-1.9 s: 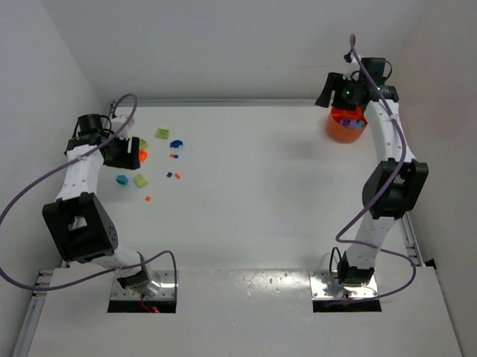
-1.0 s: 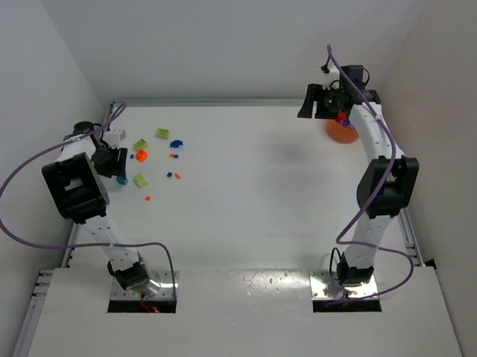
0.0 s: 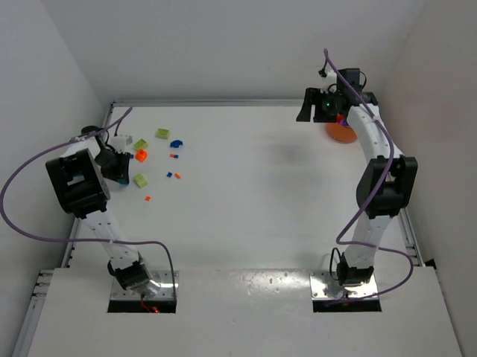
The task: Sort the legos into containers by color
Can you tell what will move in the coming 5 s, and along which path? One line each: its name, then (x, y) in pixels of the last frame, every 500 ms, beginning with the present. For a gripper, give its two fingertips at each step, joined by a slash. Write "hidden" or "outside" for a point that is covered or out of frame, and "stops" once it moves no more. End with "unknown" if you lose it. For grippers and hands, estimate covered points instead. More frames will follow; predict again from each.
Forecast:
teal lego brick: (121, 179) (146, 155) (171, 153) (190, 155) (196, 155) (199, 156) (223, 154) (294, 144) (353, 124) (360, 122) (365, 116)
robot's left gripper: (121, 181)/(128, 182) (139, 152)/(144, 152) (180, 155)/(180, 152) (191, 155)/(191, 151) (197, 156)/(196, 153) (203, 158)/(203, 155) (202, 156)/(203, 151) (181, 112)/(203, 120) (172, 99)/(196, 105) (177, 101)/(201, 107) (176, 102)/(200, 107)
robot's right gripper: (299, 119)/(314, 120) (275, 125)/(287, 123) (226, 147)/(233, 135) (208, 161)/(212, 147) (201, 163)/(204, 150) (199, 160)/(201, 152) (213, 161)/(215, 157) (296, 145)/(300, 143) (355, 116)/(359, 118) (361, 118)/(365, 120) (366, 112)/(371, 114)

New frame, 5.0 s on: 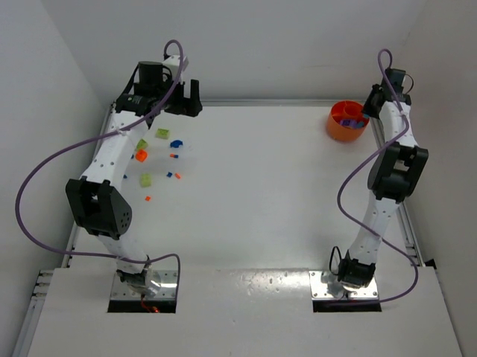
teal lego brick: (366, 115) (364, 117) (361, 123) (361, 123) hidden hidden hidden hidden hidden hidden (361, 123)
lime green lego brick: (140, 145) (140, 145) (140, 145) (140, 145) (140, 145) (140, 145) (140, 145) hidden hidden hidden (218, 141)
robot's left gripper: (176, 102)/(200, 107) (176, 102)/(200, 107) (169, 104)/(193, 106) (146, 126)/(167, 127) (126, 126)/(146, 130) (130, 136)/(147, 140) (132, 146)/(147, 149) (135, 146)/(145, 149) (144, 152)/(151, 154) (185, 136)/(190, 141) (210, 142)/(214, 147)
robot's right gripper: (366, 112)/(371, 114) (364, 113)/(370, 116) (355, 111)/(364, 115) (324, 97)/(337, 98) (313, 112)/(326, 111) (310, 113)/(322, 111) (306, 113)/(318, 111) (304, 113)/(316, 111) (295, 115)/(306, 114) (265, 125)/(273, 127) (238, 131)/(245, 135)

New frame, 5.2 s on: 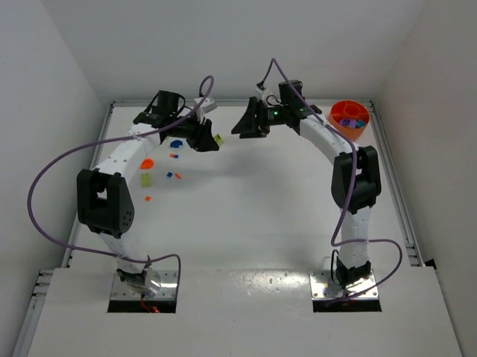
lime green lego brick: (218, 141) (224, 143) (227, 146) hidden hidden hidden hidden hidden hidden hidden (340, 110)
robot's left gripper: (214, 143)/(218, 148) (222, 145)/(225, 151) (221, 146)/(224, 151) (211, 143)/(220, 151) (206, 141)/(216, 148) (202, 139)/(214, 147) (199, 140)/(213, 147) (198, 139)/(213, 147) (198, 140)/(213, 147) (199, 141)/(214, 149) (187, 135)/(204, 141)
robot's right gripper: (233, 132)/(240, 136) (222, 136)/(228, 139) (222, 144)/(225, 145) (256, 115)/(261, 116) (324, 75)/(331, 75) (336, 88)/(343, 88) (343, 89)/(350, 89) (340, 95)/(347, 95) (341, 98)/(348, 98) (339, 103)/(349, 102) (334, 100)/(348, 100)

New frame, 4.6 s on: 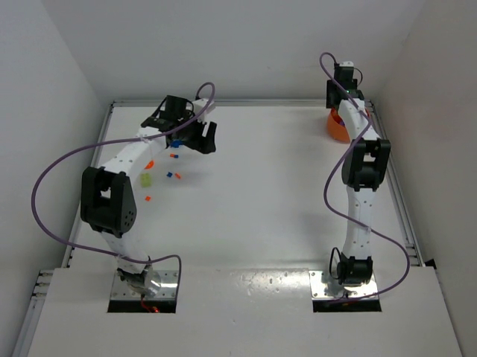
lime green lego brick: (145, 179) (145, 179) (145, 179) (145, 179) (146, 180) (148, 181) (193, 149) (214, 152) (225, 149) (226, 145) (225, 144)
robot's left gripper: (199, 141)/(214, 148) (178, 133)/(194, 139) (135, 158)/(156, 160) (132, 185)/(152, 182) (141, 185)/(154, 183) (144, 182)/(152, 181) (175, 155)/(181, 157) (214, 156)/(218, 161) (220, 152)/(225, 158) (220, 146)/(225, 152) (219, 144)/(224, 150)
robot's right gripper: (337, 103)/(350, 103) (331, 91)/(349, 91) (311, 101)/(333, 97) (309, 105)/(330, 101) (307, 105)/(329, 100) (305, 105)/(326, 101) (268, 125)/(280, 127) (235, 129)/(243, 133) (225, 133)/(231, 137) (226, 139)/(231, 143) (223, 144)/(226, 147)

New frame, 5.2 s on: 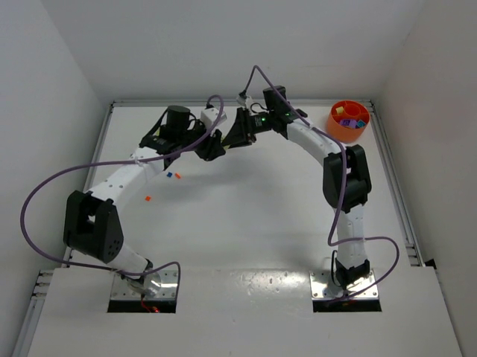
lime green lego brick: (225, 144) (229, 138) hidden hidden hidden hidden hidden (338, 115) (338, 115) (338, 115) hidden
robot's left gripper: (219, 145)/(225, 151) (215, 142)/(228, 156) (200, 138)/(220, 148) (197, 136)/(218, 145) (197, 137)/(217, 146) (197, 135)/(218, 144) (198, 136)/(218, 145) (197, 136)/(218, 145) (168, 114)/(190, 118) (146, 123)/(163, 133) (141, 120)/(153, 134)
robot's right gripper: (223, 145)/(225, 147) (230, 137)/(232, 138) (320, 85)/(324, 85) (336, 98)/(341, 99) (338, 99)/(343, 99) (338, 101)/(343, 101) (339, 104)/(343, 105) (337, 104)/(348, 105) (317, 85)/(328, 86) (290, 87)/(306, 84) (287, 92)/(303, 89)

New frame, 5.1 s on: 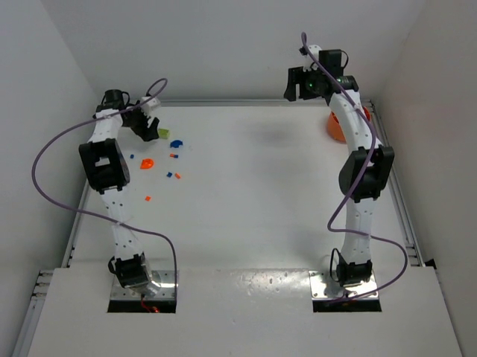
lime green lego brick: (162, 133) (162, 133) (162, 133) (162, 133) (162, 133) (162, 133) hidden hidden hidden (205, 133) (212, 134)
robot's left gripper: (147, 125)/(157, 136) (151, 132)/(165, 139) (155, 131)/(175, 135) (155, 124)/(173, 127) (158, 129)/(175, 133) (156, 134)/(174, 137) (158, 134)/(172, 136) (164, 138)/(174, 140) (184, 119)/(192, 125) (207, 129)/(212, 140) (216, 130)/(220, 142)
robot's right gripper: (286, 95)/(303, 92) (285, 95)/(302, 92) (285, 95)/(302, 92) (285, 95)/(302, 92) (285, 95)/(302, 92) (285, 96)/(302, 93) (284, 96)/(301, 93) (283, 97)/(299, 93) (254, 118)/(265, 119) (232, 118)/(239, 122) (221, 124)/(226, 129)

